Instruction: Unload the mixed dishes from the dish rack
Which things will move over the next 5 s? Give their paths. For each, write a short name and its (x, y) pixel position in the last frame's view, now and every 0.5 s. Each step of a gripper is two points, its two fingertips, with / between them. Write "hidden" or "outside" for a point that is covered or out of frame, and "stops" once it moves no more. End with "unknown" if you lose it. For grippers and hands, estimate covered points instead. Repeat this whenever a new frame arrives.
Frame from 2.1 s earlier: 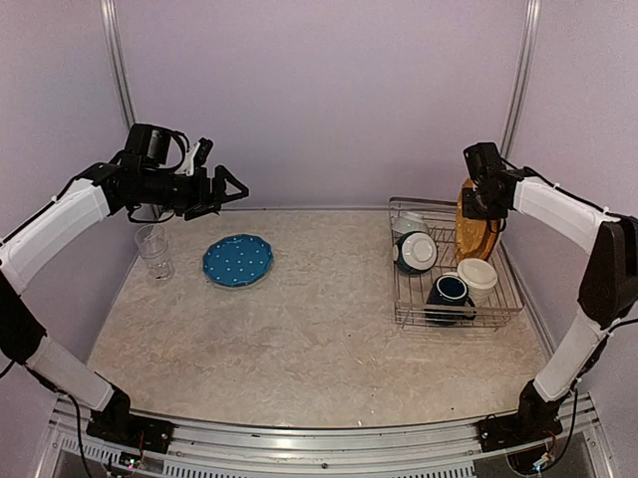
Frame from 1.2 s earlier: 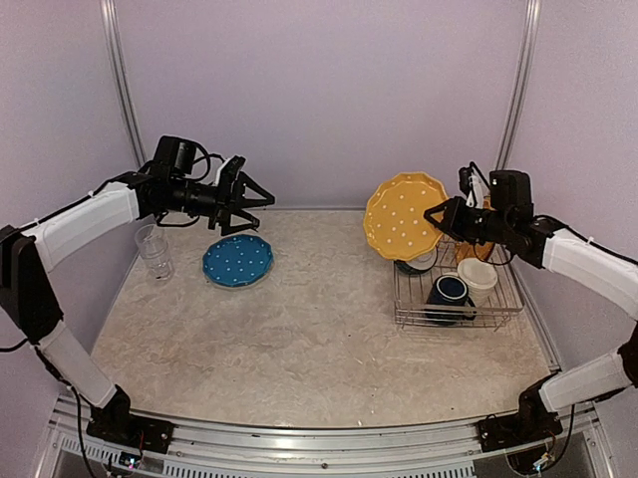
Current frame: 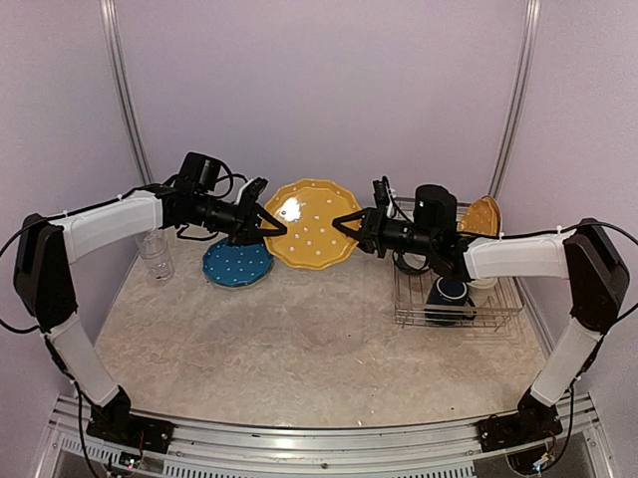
yellow polka-dot plate: (311, 224) (283, 232) (239, 249) (237, 247) (237, 251) (238, 255) stops
robot's left gripper: (282, 235)/(284, 231) (251, 242)/(254, 237) (213, 257)/(218, 253) (214, 252)/(220, 248) (203, 264)/(222, 251) (197, 260)/(225, 246) (198, 201)/(230, 189) (200, 197)/(230, 184) (204, 198)/(233, 185) (205, 199)/(235, 186) (209, 205)/(238, 191)
robot's right gripper: (333, 223)/(335, 227) (344, 214)/(361, 233) (372, 206)/(398, 219) (384, 207)/(412, 219) (389, 211)/(417, 221) (394, 214)/(425, 223) (439, 226)/(479, 230) (455, 222)/(494, 224) (456, 223)/(493, 224) (463, 222)/(499, 223) (462, 225)/(496, 226)

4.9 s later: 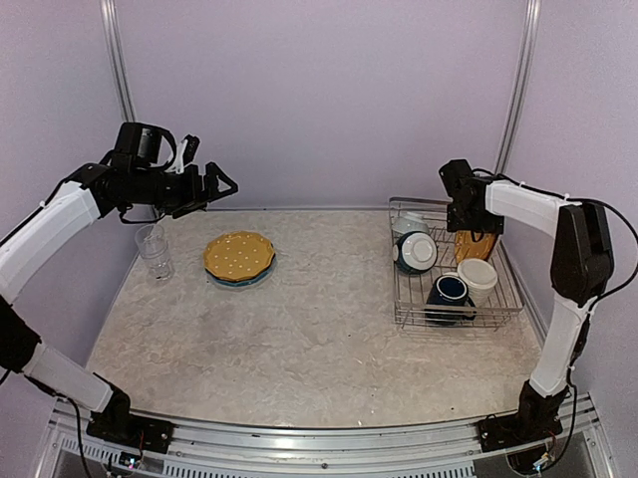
yellow polka-dot plate: (477, 233) (477, 233) (477, 233) (477, 232) (476, 231) (476, 223) (476, 208) (438, 189) (364, 208) (325, 219) (313, 218)
robot's left gripper: (207, 202)/(237, 189) (211, 208)/(240, 195) (213, 210)/(242, 196) (213, 209)/(242, 196) (214, 210)/(243, 197) (216, 213)/(245, 200) (217, 214)/(247, 201) (236, 222)/(260, 205) (276, 239)/(288, 215) (284, 244)/(292, 228) (284, 245)/(289, 236)
robot's right gripper: (462, 224)/(497, 226) (449, 220)/(482, 224) (447, 219)/(476, 223) (463, 214)/(476, 215) (470, 220)/(477, 219) (472, 218)/(479, 217) (484, 195)/(491, 195) (462, 175)/(468, 178) (384, 203)/(388, 207) (348, 213)/(352, 217) (335, 213)/(338, 217)

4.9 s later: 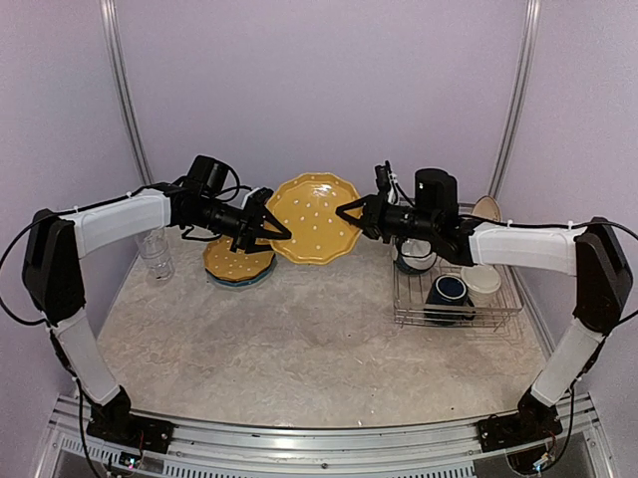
yellow polka-dot plate: (314, 218) (304, 220) (276, 224) (252, 238) (239, 244) (238, 245) (238, 248) stops
robot's left gripper: (284, 246)/(290, 236) (281, 240)/(284, 235) (251, 242)/(255, 237) (217, 255)/(222, 250) (215, 256)/(220, 251) (215, 257)/(221, 251) (211, 262)/(221, 253) (203, 264)/(219, 251) (190, 251)/(215, 233) (201, 210)/(229, 195) (188, 184)/(215, 170)
robot's right gripper: (337, 211)/(340, 215) (334, 213)/(337, 217) (335, 201)/(350, 220) (348, 196)/(367, 212) (355, 196)/(375, 212) (360, 194)/(381, 209) (366, 195)/(387, 209) (369, 196)/(392, 210) (386, 206)/(417, 215) (453, 216)/(493, 221) (482, 226)/(518, 231)

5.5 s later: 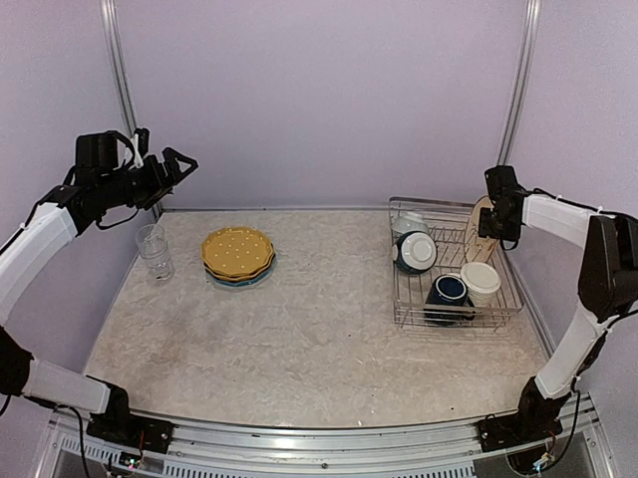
cream plate with bird pattern: (482, 232) (484, 231) (491, 220) (471, 207) (418, 202) (357, 211) (319, 217) (303, 224) (250, 232) (235, 239) (235, 242)
robot's left gripper: (171, 185)/(196, 164) (181, 187)/(206, 169) (184, 191)/(209, 173) (193, 193)/(217, 176) (240, 215)/(257, 196) (276, 245)/(288, 226) (282, 244)/(288, 233) (277, 240)/(278, 238) (227, 245)/(228, 243) (215, 254)/(216, 253) (214, 259)/(220, 252)
robot's right gripper: (487, 229)/(505, 232) (495, 228)/(499, 228) (507, 217)/(511, 218) (502, 204)/(505, 206) (435, 206)/(438, 208) (362, 231)/(363, 233) (340, 223)/(341, 225) (332, 219)/(339, 229) (337, 208)/(353, 223) (341, 204)/(358, 220) (347, 205)/(365, 220)

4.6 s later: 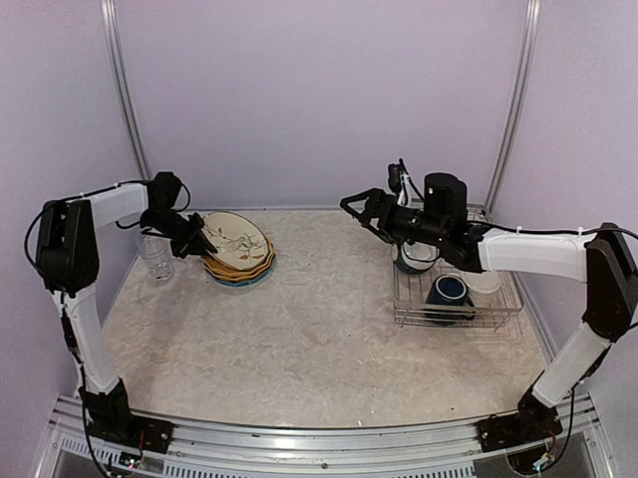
dark blue mug: (449, 300) (449, 300) (449, 300) (449, 300) (449, 300) (449, 300) (447, 298) (438, 292) (427, 288) (425, 288) (421, 286)
robot's left gripper: (215, 254)/(216, 252) (213, 259)/(220, 251) (197, 255)/(213, 240) (194, 217)/(215, 199) (218, 210)/(244, 198) (222, 211)/(247, 200) (229, 214)/(253, 203) (230, 214)/(254, 203) (233, 217)/(256, 206) (236, 218)/(259, 208) (237, 219)/(261, 209)
robot's right gripper: (343, 203)/(360, 218) (348, 205)/(367, 220) (355, 205)/(377, 218) (391, 223)/(428, 227) (442, 260)/(482, 259) (442, 274)/(477, 278) (437, 299)/(471, 300) (431, 287)/(460, 290) (419, 283)/(451, 285) (417, 292)/(447, 286) (425, 298)/(438, 296)

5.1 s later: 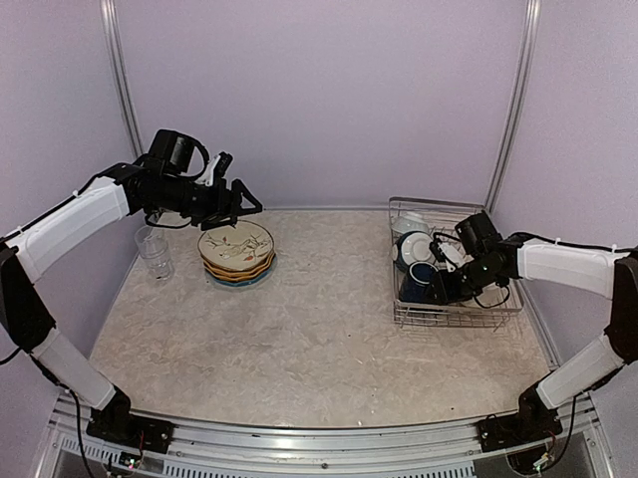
dark blue mug: (421, 286) (420, 282) (420, 278) (422, 274) (425, 252) (364, 218) (301, 207) (281, 210) (281, 212) (265, 231) (215, 247)
robot's left gripper: (237, 219)/(261, 209) (238, 221)/(262, 211) (239, 223)/(263, 213) (240, 226)/(265, 216) (249, 226)/(271, 213) (274, 228)/(282, 206) (277, 218)/(277, 197) (273, 207)/(272, 199) (274, 201)/(273, 199) (273, 216)/(274, 214) (230, 238)/(233, 237)
robot's right gripper: (425, 298)/(438, 296) (422, 296)/(434, 294) (427, 295)/(431, 294) (430, 292)/(433, 291) (437, 272)/(440, 272) (373, 239)/(376, 239) (303, 230)/(305, 230) (287, 234)/(288, 234) (283, 234)/(288, 235) (316, 241)/(339, 239) (367, 238)/(402, 235)

